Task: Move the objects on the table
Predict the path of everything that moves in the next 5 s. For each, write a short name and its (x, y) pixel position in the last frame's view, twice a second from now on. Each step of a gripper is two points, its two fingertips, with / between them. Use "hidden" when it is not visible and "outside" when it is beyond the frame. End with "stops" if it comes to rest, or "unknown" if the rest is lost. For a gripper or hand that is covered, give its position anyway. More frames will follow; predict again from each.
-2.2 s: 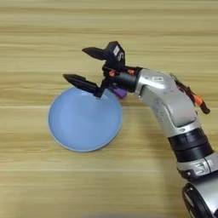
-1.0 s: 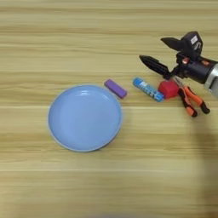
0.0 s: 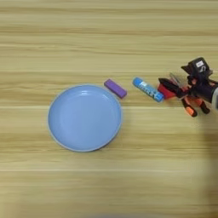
red cube: (169, 89) (169, 89) (169, 89) (169, 89) (170, 88) (168, 84) (155, 78) (134, 74) (107, 83) (102, 93) (96, 104)
blue glue stick: (148, 90) (148, 90) (148, 90) (148, 90) (145, 92) (142, 93) (142, 94) (142, 94) hidden hidden (142, 94)
black robot gripper: (158, 79)/(181, 67) (157, 82)/(179, 70) (155, 87)/(176, 75) (156, 89)/(175, 78) (159, 89)/(175, 80) (159, 86)/(173, 77) (146, 81)/(160, 71) (125, 79)/(138, 66) (97, 88)/(111, 74) (92, 98)/(105, 84) (87, 108)/(98, 94)

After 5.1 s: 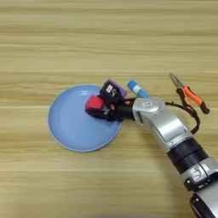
orange and black pliers: (189, 96) (189, 96) (189, 96) (189, 96) (189, 96) (189, 96) (189, 96) (189, 96) (187, 97) (179, 102) (176, 105)
black robot gripper: (85, 110)/(97, 96) (85, 97)/(100, 78) (96, 81)/(114, 59) (148, 70)/(170, 53) (175, 85)/(199, 73) (178, 100)/(203, 89) (178, 106)/(201, 96) (180, 104)/(197, 96) (179, 106)/(195, 97) (173, 113)/(188, 102) (170, 116)/(184, 104)

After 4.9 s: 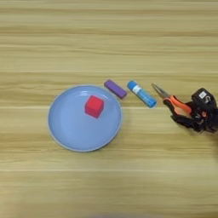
blue glue stick: (142, 94) (142, 94) (142, 94) (142, 94) (142, 94) (142, 94) (141, 94) (140, 95) (140, 94) (151, 81) (176, 54)
black robot gripper: (171, 116)/(185, 104) (169, 118)/(184, 104) (162, 119)/(180, 102) (152, 116)/(171, 98) (142, 111)/(161, 93) (132, 106)/(151, 88) (134, 105)/(149, 92) (136, 103)/(147, 95) (138, 101)/(146, 94) (148, 88)/(157, 82) (172, 62)/(183, 57)

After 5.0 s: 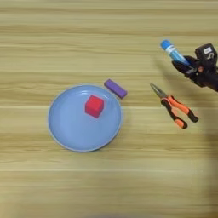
blue glue stick: (176, 54) (185, 67) (193, 80) (193, 85) (192, 89) stops
black robot gripper: (172, 62)/(183, 57) (180, 74)/(191, 69) (189, 86)/(200, 82) (187, 91)/(200, 86) (185, 96)/(199, 91) (173, 93)/(189, 84) (155, 84)/(173, 69) (137, 75)/(157, 55) (112, 90)/(128, 66) (95, 104)/(109, 78) (87, 113)/(100, 87)

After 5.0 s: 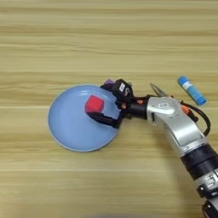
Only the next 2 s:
red cube: (94, 107) (94, 107) (94, 107) (94, 101) (95, 92)
black robot gripper: (87, 113)/(100, 87) (85, 115)/(97, 94) (88, 112)/(96, 97) (89, 105)/(97, 91) (90, 96)/(98, 83)

